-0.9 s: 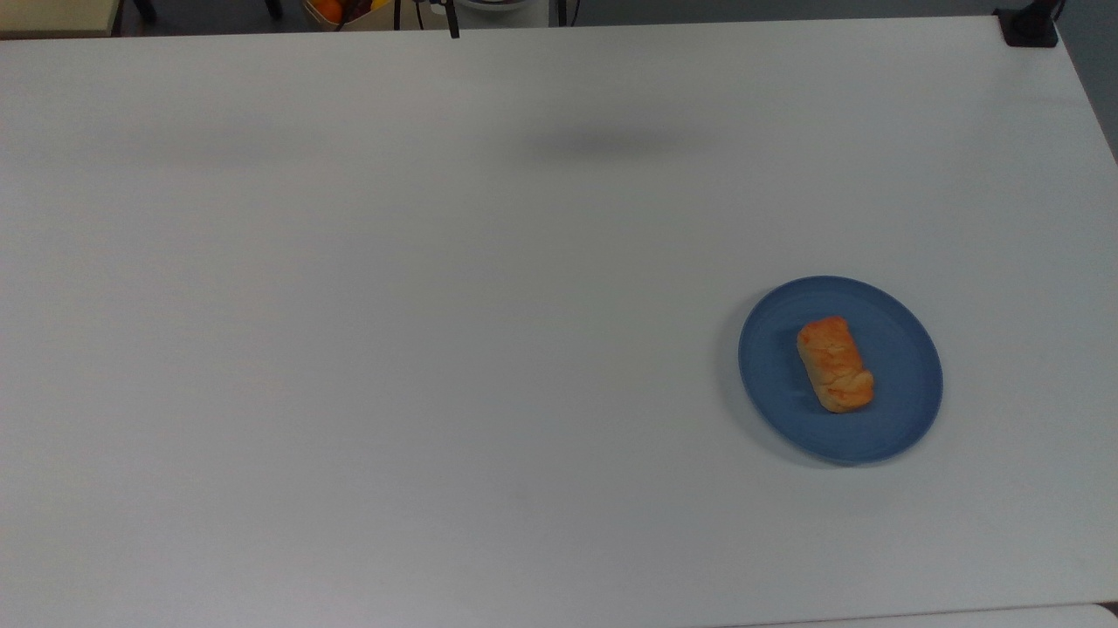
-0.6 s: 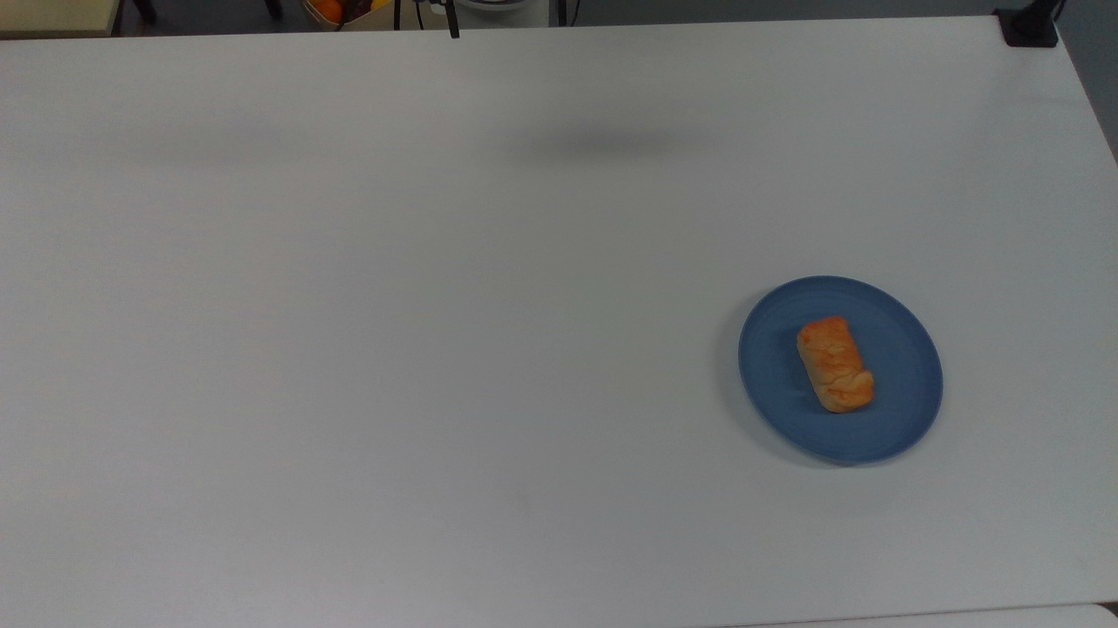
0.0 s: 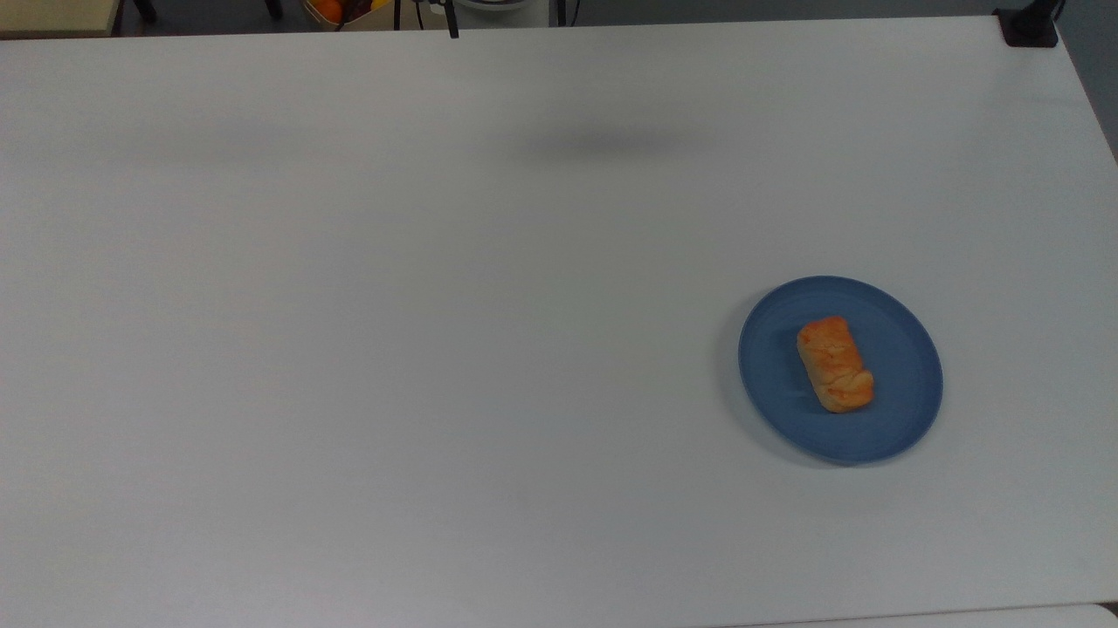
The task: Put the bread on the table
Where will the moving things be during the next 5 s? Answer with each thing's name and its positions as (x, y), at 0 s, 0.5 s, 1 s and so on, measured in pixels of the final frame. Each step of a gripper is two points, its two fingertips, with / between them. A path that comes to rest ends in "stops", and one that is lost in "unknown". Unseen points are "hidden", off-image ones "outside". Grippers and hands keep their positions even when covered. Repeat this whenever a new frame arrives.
golden bread roll: (835, 365) (835, 365) (835, 365) (835, 365) (835, 365) (835, 365) (835, 365) (836, 365) (839, 367) (842, 364) (807, 337)
gripper: (460, 28)/(557, 19) (471, 38)/(566, 28) (564, 63)/(650, 44) (657, 133)/(740, 115) (705, 232)/(787, 216) (762, 301)/(843, 294) (781, 346)/(860, 337) (796, 346)/(869, 334) (823, 350)/(847, 345) (828, 351)/(838, 349) (815, 321)/(827, 320)

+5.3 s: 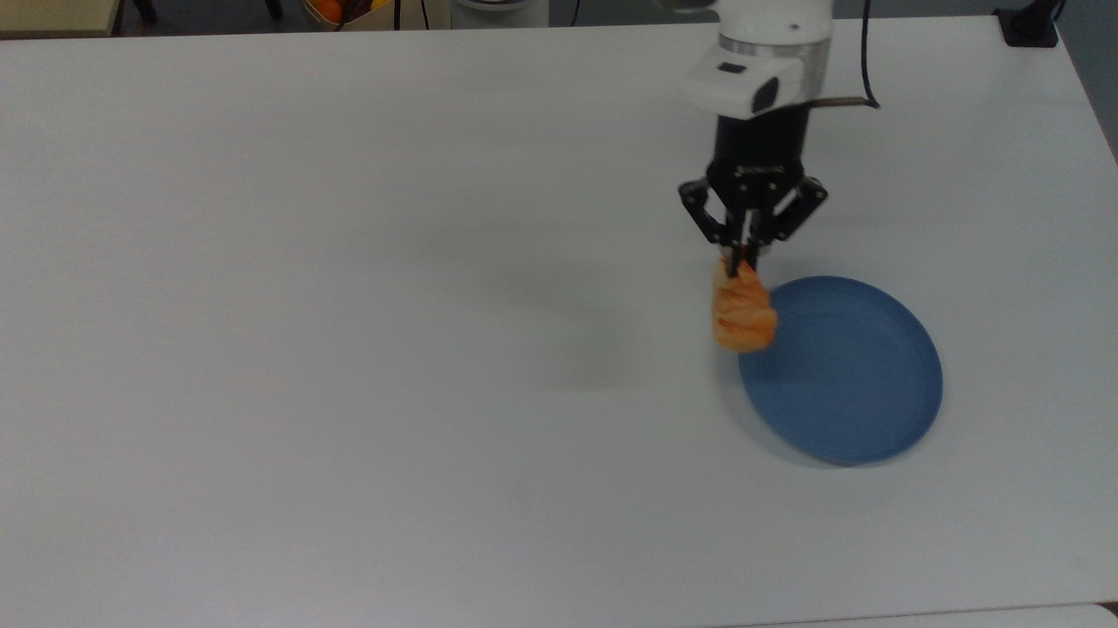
golden bread roll: (742, 302) (606, 172) (452, 113) (369, 159) (390, 184) (427, 206) (423, 197) stops
gripper: (739, 278)/(751, 278) (601, 145)/(613, 143) (423, 83)/(433, 79) (354, 137)/(363, 135) (379, 170)/(388, 167) (418, 194)/(433, 190) (398, 172)/(463, 150) (386, 134)/(460, 112) (379, 36)/(467, 33) (457, 10)/(550, 8) (446, 44)/(543, 37)

